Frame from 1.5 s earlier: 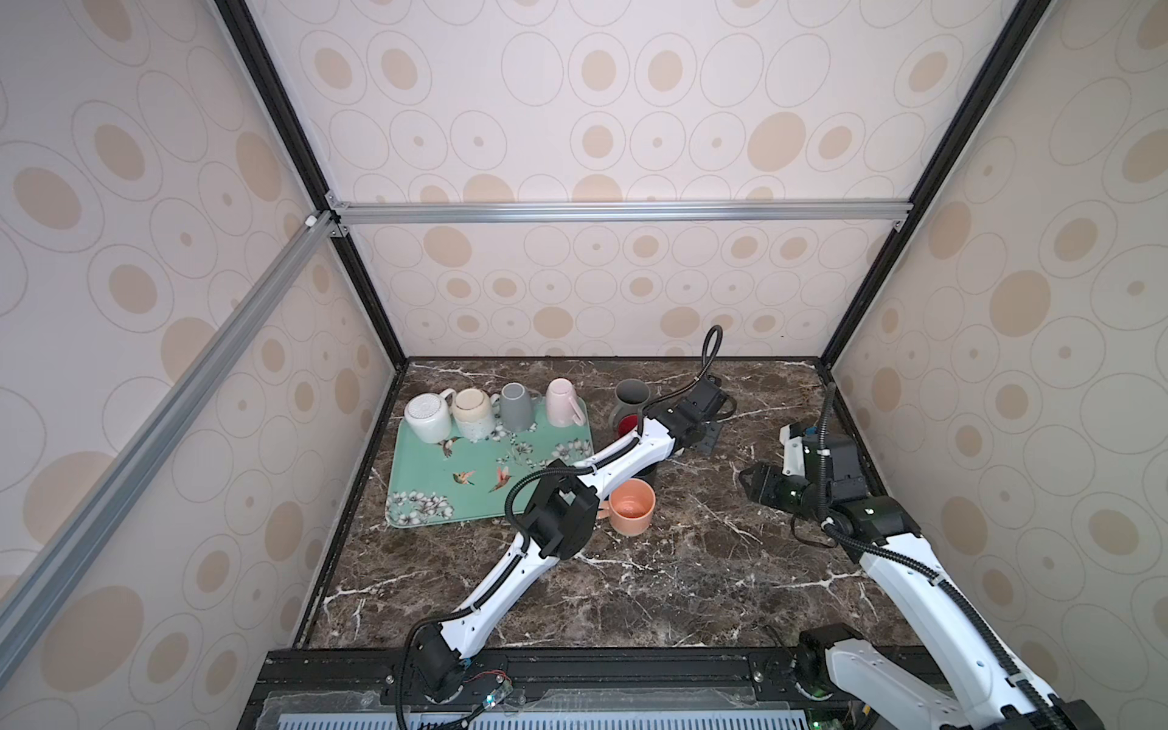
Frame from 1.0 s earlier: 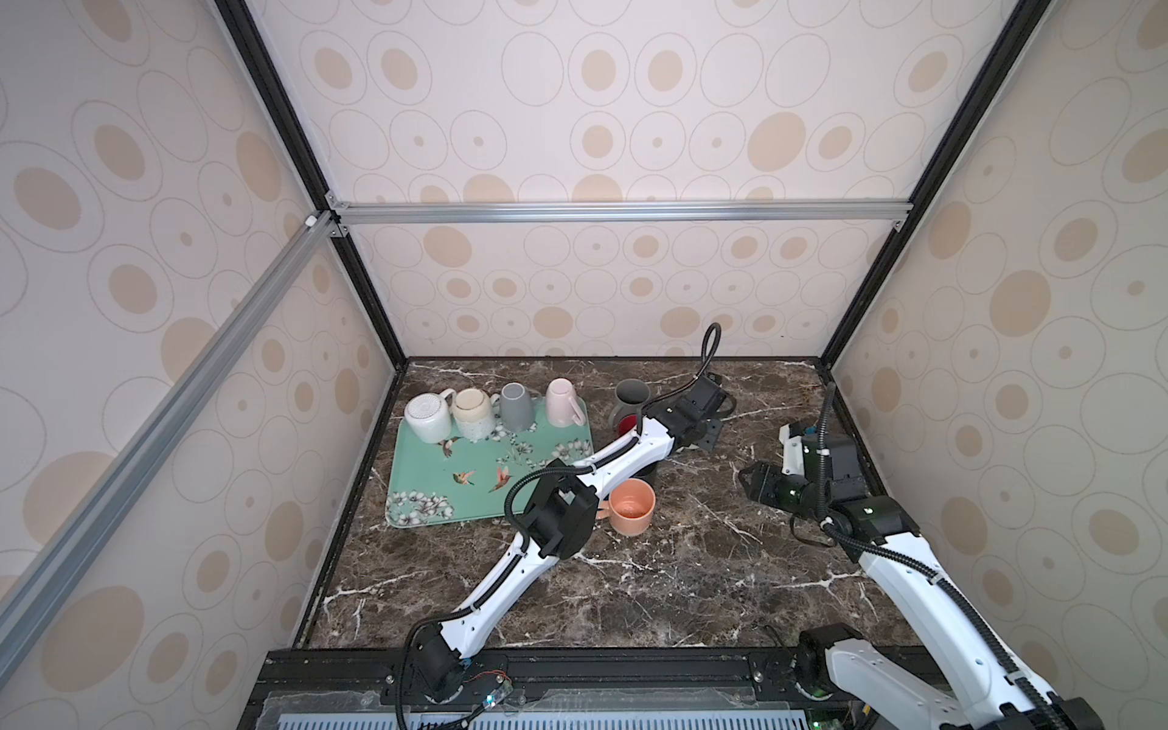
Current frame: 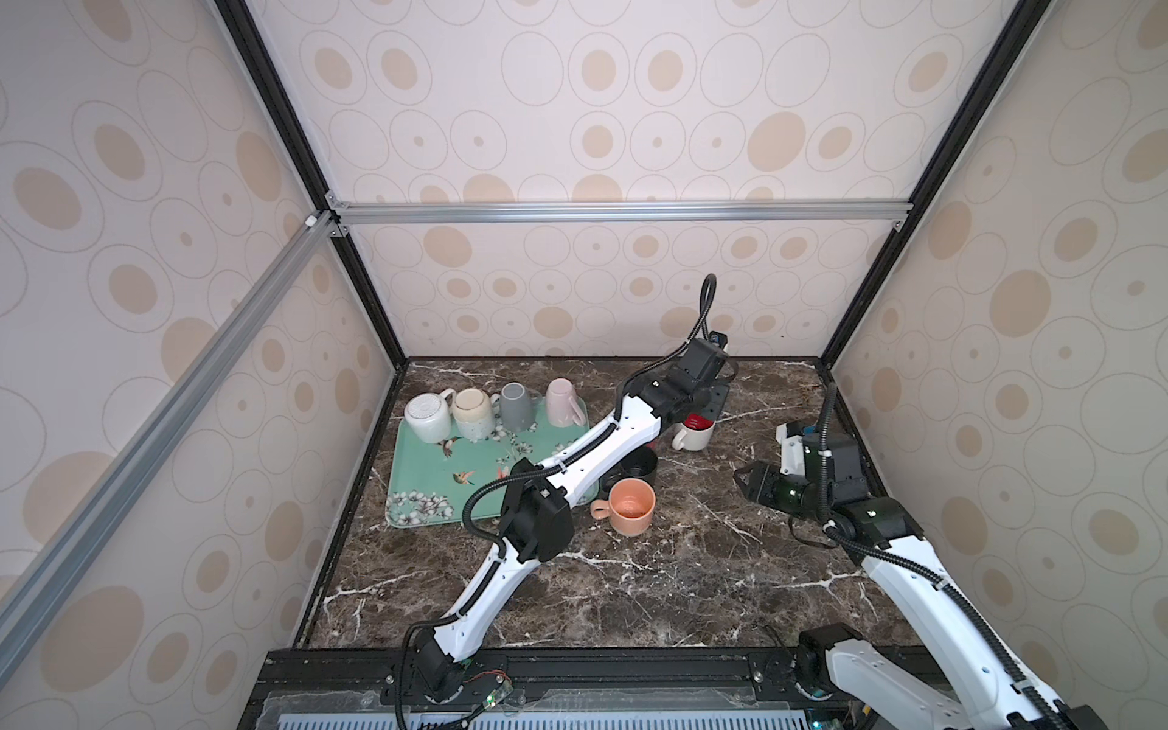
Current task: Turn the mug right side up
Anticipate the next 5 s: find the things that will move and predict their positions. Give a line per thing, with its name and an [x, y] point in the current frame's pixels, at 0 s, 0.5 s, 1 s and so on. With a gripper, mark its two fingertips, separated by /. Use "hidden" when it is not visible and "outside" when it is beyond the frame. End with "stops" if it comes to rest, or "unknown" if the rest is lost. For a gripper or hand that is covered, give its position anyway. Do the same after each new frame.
pale pink mug: [564, 403] hidden hidden hidden [564, 403] [564, 403] [562, 403] [559, 405] [549, 436] [562, 428] [585, 403]
left gripper: [697, 411]/[719, 416] [637, 417]/[656, 417] [577, 423]/[593, 418] [569, 410]/[580, 400] [562, 396]/[568, 381] [566, 374]/[569, 358] [557, 369]/[562, 354] [551, 372]/[556, 355] [536, 392]/[541, 376] [531, 415]/[539, 394] [531, 436]/[541, 408]
right gripper: [743, 493]/[734, 473] [697, 492]/[691, 469] [652, 491]/[648, 465] [626, 478]/[621, 451] [600, 465]/[595, 436] [575, 425]/[571, 403] [571, 429]/[569, 409] [571, 430]/[569, 416] [562, 463]/[560, 453] [578, 459]/[577, 449] [606, 437]/[604, 428]

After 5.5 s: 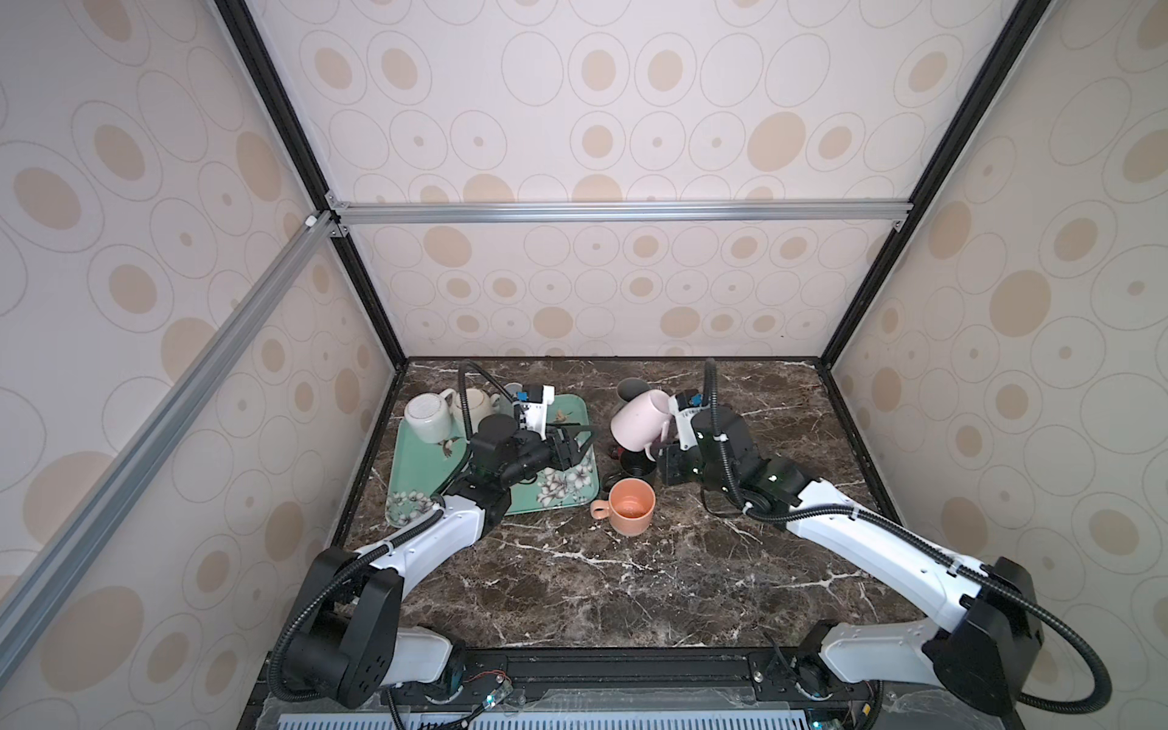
pale pink mug: [642, 422] [670, 423] [673, 421] [662, 417] [656, 413] [678, 416] [703, 444] [703, 458] stops
left gripper: [584, 458]/[591, 427] [615, 455]/[625, 426] [638, 450]/[646, 427] [643, 442]/[649, 425] [644, 434]/[649, 420] [668, 432]/[673, 421] [694, 459]/[702, 452] [703, 474]/[712, 471] [696, 474]/[706, 471] stops
right gripper: [657, 458]/[655, 449] [675, 459]/[673, 450] [674, 458]/[672, 449] [666, 455]/[665, 443] [668, 454]/[669, 439] [713, 462]/[708, 443] [756, 472]/[749, 452] [774, 480]/[766, 460] stops

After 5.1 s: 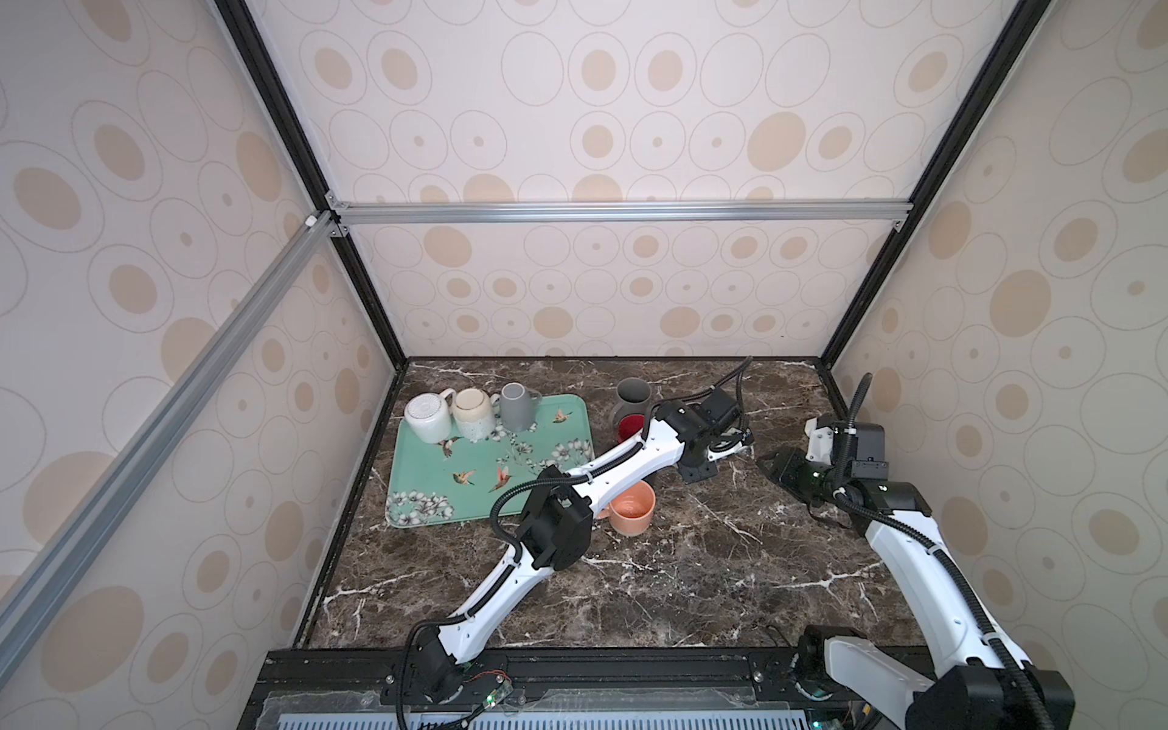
light gray mug: [516, 407] [516, 407] [516, 407] [516, 407] [516, 407] [516, 407] [518, 409] [520, 414] [518, 413] [518, 417] [537, 449]
left gripper: [688, 473]/[706, 469] [697, 469]/[717, 464] [704, 436]/[728, 423] [604, 409]/[620, 392] [529, 394]/[537, 376] [514, 384]/[518, 366] [529, 387]/[534, 370] [550, 403]/[555, 388] [533, 375]/[538, 359] [522, 395]/[529, 384] [549, 429]/[555, 418]
right gripper: [766, 478]/[759, 458] [766, 478]/[759, 458] [750, 482]/[741, 462] [690, 469]/[684, 448] [618, 460]/[613, 439] [573, 458]/[567, 438] [572, 463]/[565, 443] [575, 466]/[568, 445] [577, 467]/[569, 447] stops

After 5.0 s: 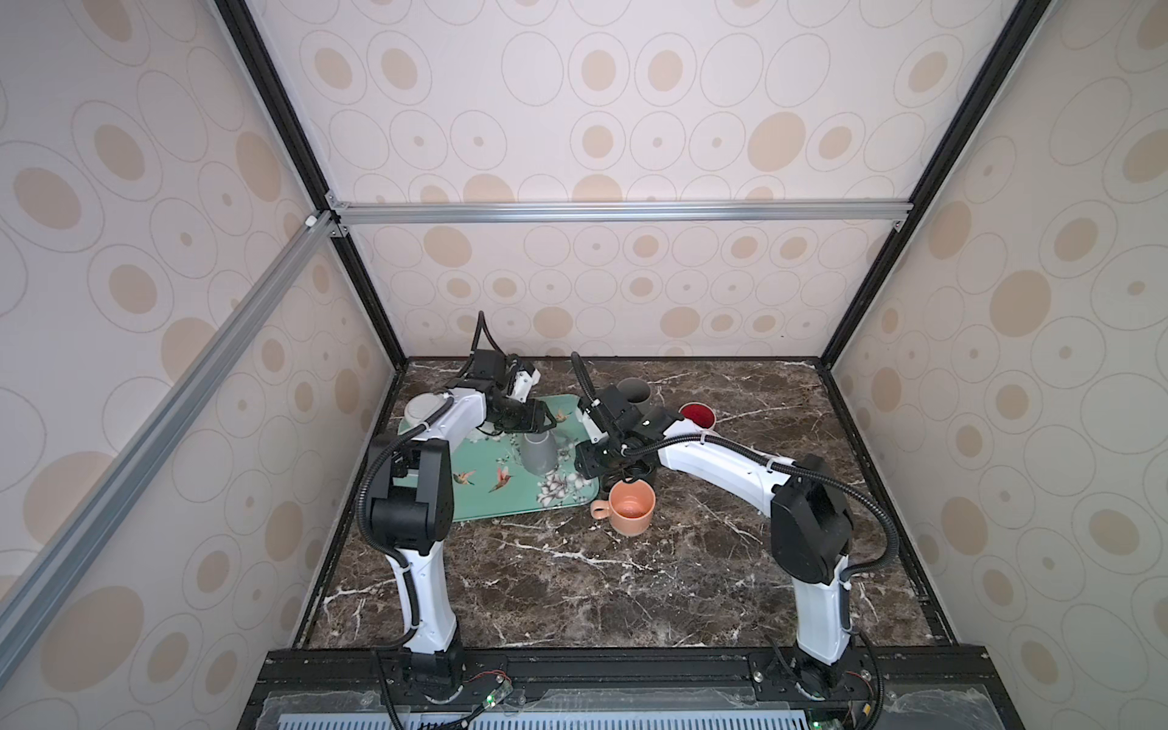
left gripper: [549, 429]/[555, 418] [537, 434]/[544, 422] [529, 504]/[538, 491] [541, 496]/[550, 483] [526, 484]/[535, 470] [518, 481]/[527, 468] [516, 482]/[526, 469] [516, 483]/[526, 469] [516, 483]/[525, 468] [510, 480]/[521, 459] [522, 467]/[533, 444]
right gripper: [582, 474]/[575, 454] [580, 451]/[573, 431] [555, 445]/[551, 425] [564, 470]/[560, 450] [556, 479]/[551, 460] [547, 473]/[542, 461] [548, 471]/[544, 462] [553, 473]/[549, 464] [558, 476]/[555, 466] [557, 463]/[555, 454] [561, 457]/[560, 448]

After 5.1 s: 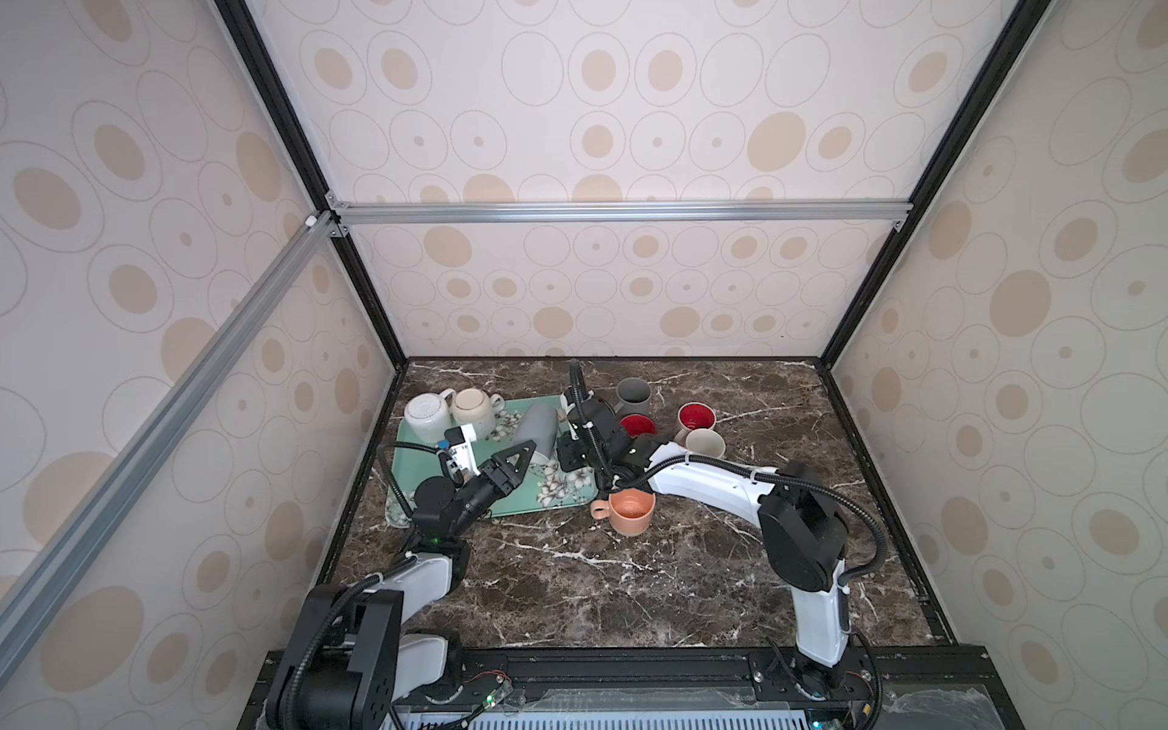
light gray mug: [538, 433] [540, 418] [539, 401] [589, 408] [661, 429] [737, 474] hidden hidden hidden hidden [703, 487]
left gripper: [524, 465]/[535, 442] [530, 446]/[541, 424] [535, 422]/[545, 406] [586, 426]/[594, 414] [654, 447]/[662, 438] [719, 496]/[728, 489] [714, 508]/[723, 503] [705, 513]/[715, 510] [700, 515]/[713, 511] [696, 514]/[717, 510] [702, 503]/[724, 497]
right gripper: [562, 456]/[560, 447] [563, 452]/[562, 433] [572, 449]/[565, 425] [638, 452]/[632, 428] [721, 460]/[717, 436] [767, 486]/[764, 462] [774, 499]/[771, 476] [777, 495]/[773, 471] stops

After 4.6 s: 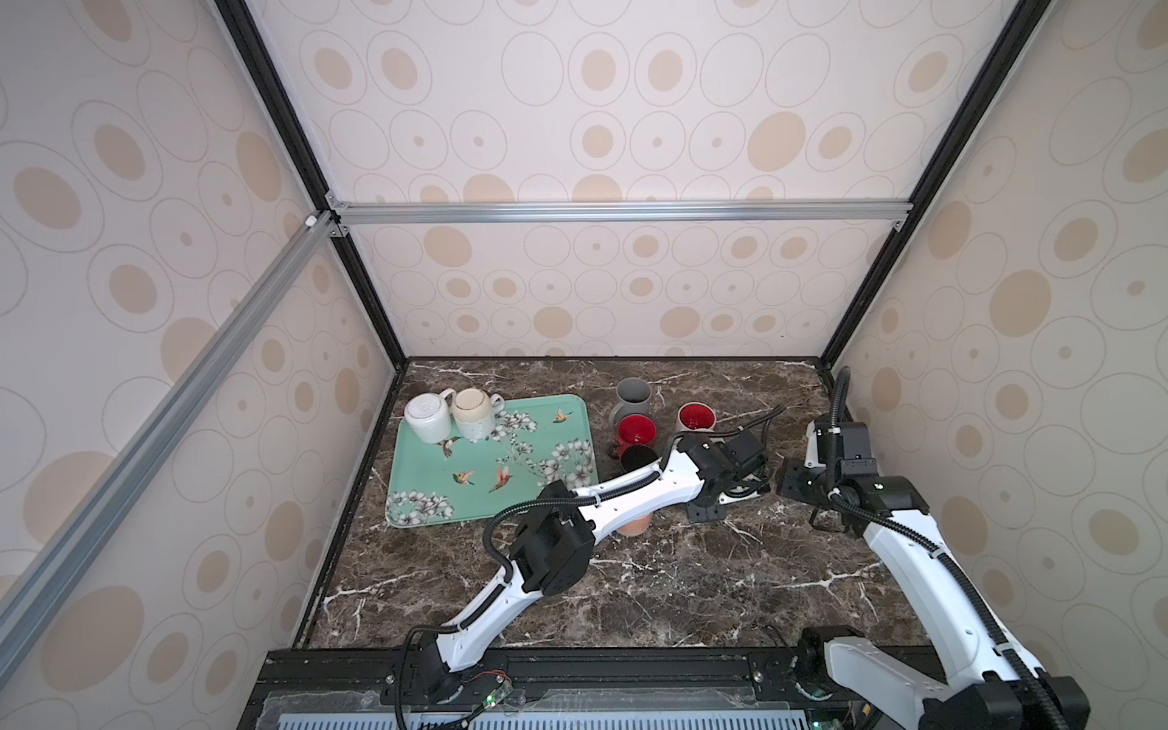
cream mug: [474, 412] [474, 412] [474, 412] [474, 412] [474, 412] [474, 412] [495, 426] [526, 441] [531, 449] [529, 456] [526, 462]
left gripper: [697, 513]/[719, 509] [703, 499]/[725, 492] [642, 457]/[661, 442] [506, 425]/[514, 406] [477, 397]/[482, 379] [481, 384]/[486, 369] [503, 402]/[508, 389] [526, 412]/[533, 401] [521, 449]/[528, 437] [509, 481]/[516, 468] [500, 471]/[508, 456]
right gripper: [779, 493]/[776, 469] [781, 485]/[776, 461] [734, 476]/[729, 453] [632, 461]/[627, 438] [580, 458]/[574, 436] [554, 460]/[547, 440] [558, 463]/[550, 443] [567, 433]/[560, 414] [568, 443]/[561, 424] [565, 465]/[558, 447] [553, 487]/[547, 469]

